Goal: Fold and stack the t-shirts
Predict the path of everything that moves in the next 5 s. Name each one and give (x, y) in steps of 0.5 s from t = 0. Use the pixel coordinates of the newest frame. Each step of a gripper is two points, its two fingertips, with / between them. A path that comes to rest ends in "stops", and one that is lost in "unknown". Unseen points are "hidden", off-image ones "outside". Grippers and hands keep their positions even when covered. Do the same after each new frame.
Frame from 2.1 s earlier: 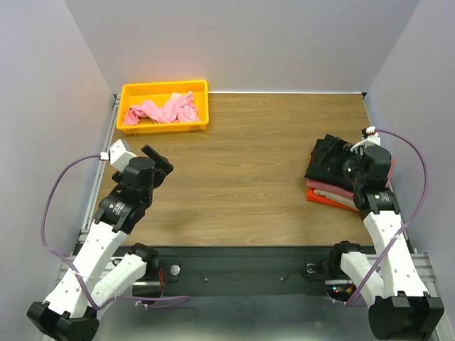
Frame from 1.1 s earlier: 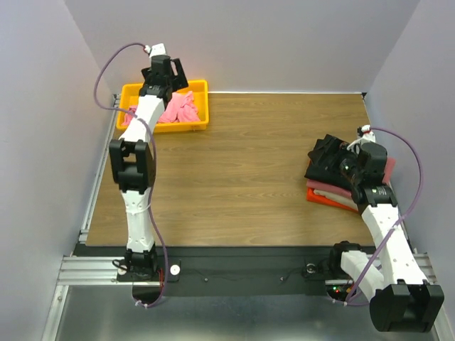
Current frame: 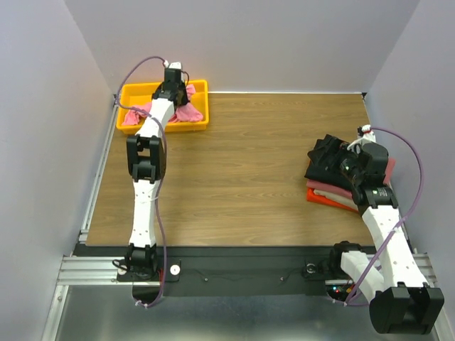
pink t-shirt: (168, 109) (206, 77) (227, 172) (221, 201) (220, 194) (226, 181) (235, 174) (235, 174) (235, 174) (235, 172) (232, 171)
robot's left gripper: (182, 99)/(184, 99) (183, 22)/(186, 22) (225, 121)/(228, 121) (164, 172)/(184, 159) (163, 191)/(181, 177) (161, 191)/(179, 177) (177, 198)/(196, 187) (200, 198)/(210, 194) (198, 196)/(198, 196) (188, 187)/(188, 187) (151, 149)/(151, 149)
robot's right gripper: (307, 152)/(326, 158) (304, 154)/(322, 157) (304, 159)/(320, 162) (261, 200)/(282, 200) (243, 228)/(265, 223) (269, 178)/(278, 178) (273, 173)/(297, 176) (278, 186)/(302, 191) (274, 190)/(297, 195) (278, 184)/(279, 184) (298, 141)/(298, 141)

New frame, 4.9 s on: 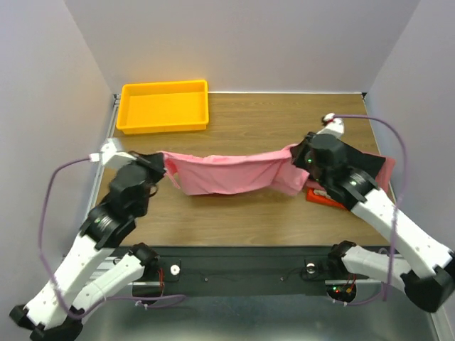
pink t-shirt: (235, 172) (219, 165) (220, 131) (219, 103) (236, 156) (231, 160) (205, 177) (225, 181) (241, 194) (242, 192) (242, 189)
robot's left gripper: (161, 154)/(161, 154) (111, 124)/(111, 124) (147, 61)/(147, 61) (129, 50)/(129, 50) (182, 205)/(182, 205) (174, 176)/(174, 176) (71, 133)/(71, 133) (125, 76)/(125, 76) (195, 136)/(195, 136) (195, 106)/(195, 106) (204, 110)/(204, 110)
robot's right gripper: (292, 148)/(292, 148) (310, 111)/(310, 111) (292, 80)/(292, 80) (318, 79)/(318, 79) (293, 199)/(293, 199) (291, 178)/(291, 178) (337, 128)/(337, 128) (322, 108)/(322, 108) (299, 153)/(299, 153) (296, 142)/(296, 142) (293, 137)/(293, 137)

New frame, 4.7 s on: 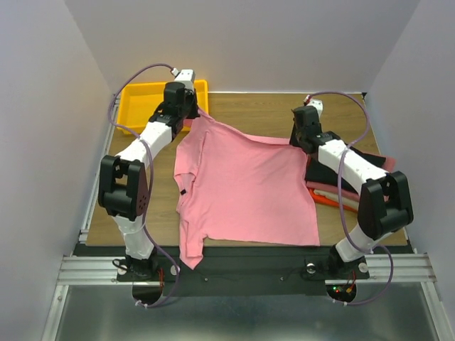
pink t-shirt: (242, 189) (242, 189) (242, 188) (242, 188) (239, 187) (234, 184) (233, 183) (234, 183) (235, 178) (241, 168) (241, 165)
robot's left gripper: (197, 106)/(197, 106) (203, 110)/(211, 110) (189, 124)/(212, 122) (182, 186)/(203, 177) (168, 182)/(187, 170) (160, 162)/(178, 151) (166, 152)/(185, 142) (186, 175)/(206, 166) (190, 191)/(210, 183) (188, 155)/(208, 147) (170, 176)/(190, 164)
robot's right gripper: (297, 137)/(297, 137) (288, 134)/(297, 136) (279, 136)/(302, 139) (265, 195)/(286, 197) (266, 191)/(287, 197) (262, 179)/(283, 184) (273, 175)/(295, 179) (256, 190)/(277, 189) (250, 202)/(271, 201) (247, 187)/(269, 187) (254, 181)/(276, 181)

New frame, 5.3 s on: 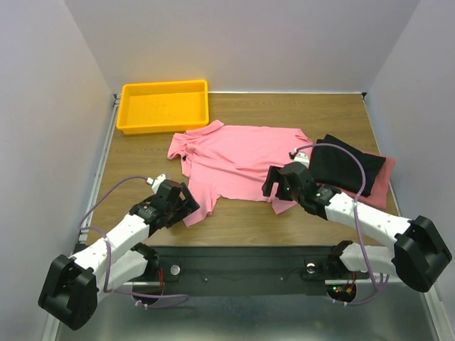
pink t-shirt: (240, 165) (240, 165) (240, 165) (240, 165) (239, 165) (239, 165) (226, 164) (202, 175) (218, 137) (211, 89) (202, 117)
robot's left gripper: (179, 218)/(198, 206) (188, 220)/(199, 214) (191, 226)/(204, 222) (195, 222)/(195, 222) (177, 200)/(177, 200) (175, 197)/(175, 197) (151, 150)/(151, 150) (114, 101)/(114, 101) (159, 34)/(159, 34) outside (145, 77)/(145, 77)
robot's right gripper: (263, 187)/(285, 190) (268, 183)/(290, 187) (271, 183)/(294, 188) (271, 194)/(293, 197) (276, 207)/(292, 210) (287, 207)/(287, 207) (301, 152)/(301, 152) (315, 114)/(315, 114) (300, 77)/(300, 77) (328, 38)/(328, 38) (305, 90)/(305, 90)

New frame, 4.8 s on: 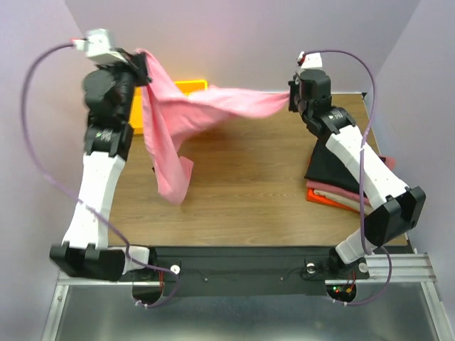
pink t-shirt: (192, 119) (214, 115) (211, 151) (214, 150) (212, 75) (210, 85) (240, 87) (231, 98) (209, 154) (205, 197) (222, 207)
robot's left gripper: (140, 50)/(140, 50) (79, 74)/(79, 74) (26, 105)/(26, 105) (133, 40)/(133, 40) outside outside (107, 4)/(107, 4) (127, 29)/(127, 29) (50, 77)/(50, 77) (42, 98)/(42, 98) (149, 105)/(149, 105)
robot's right gripper: (297, 91)/(297, 91) (361, 74)/(361, 74) (353, 92)/(353, 92) (310, 77)/(310, 77) (344, 15)/(344, 15) (338, 38)/(338, 38) (355, 30)/(355, 30) (333, 52)/(333, 52) (384, 78)/(384, 78) (384, 116)/(384, 116) (312, 143)/(312, 143)

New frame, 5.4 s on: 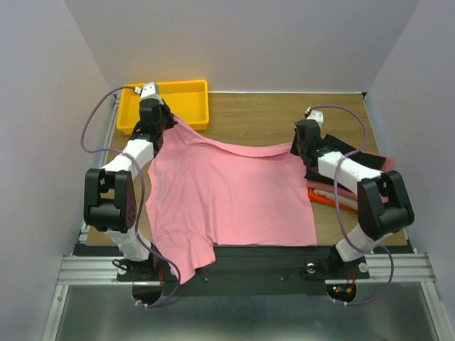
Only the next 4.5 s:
pink t-shirt: (224, 197) (224, 195) (225, 199) (225, 205) (225, 207) (225, 207) (225, 207) (224, 206) (221, 195) (218, 186)
robot's left gripper: (171, 115)/(171, 115) (169, 114)/(169, 114) (165, 152)/(165, 152) (161, 178)/(161, 178) (163, 188)/(163, 188) (158, 199)/(165, 190) (147, 185)/(163, 166) (165, 174)/(181, 159) (158, 157)/(172, 143) (149, 149)/(162, 135)
robot's right gripper: (298, 145)/(298, 145) (298, 138)/(298, 138) (300, 144)/(300, 144) (306, 155)/(306, 155) (308, 162)/(308, 162) (303, 167)/(309, 168) (294, 160)/(316, 163) (276, 161)/(297, 163) (274, 148)/(295, 152) (276, 143)/(297, 146)

